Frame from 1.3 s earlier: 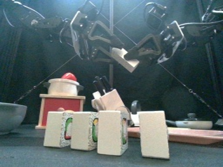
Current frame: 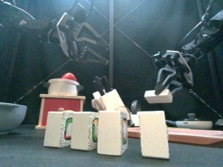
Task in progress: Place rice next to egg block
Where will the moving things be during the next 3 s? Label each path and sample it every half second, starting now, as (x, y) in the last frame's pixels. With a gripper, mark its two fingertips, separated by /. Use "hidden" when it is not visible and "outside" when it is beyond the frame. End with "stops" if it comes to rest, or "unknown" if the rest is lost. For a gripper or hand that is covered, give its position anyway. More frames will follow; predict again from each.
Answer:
wooden rice block: (159, 96) (162, 94) (172, 104) (180, 113) (181, 120) (182, 125) (182, 127)
left gripper: (108, 47)/(108, 63) (107, 51)/(106, 65) (107, 52)/(106, 66) stops
right gripper: (157, 93)/(167, 96) (160, 92)/(168, 92) (169, 103)/(176, 102) (177, 113)/(183, 112) (178, 119)/(184, 118) (179, 122)/(187, 122) (179, 122)/(187, 123)

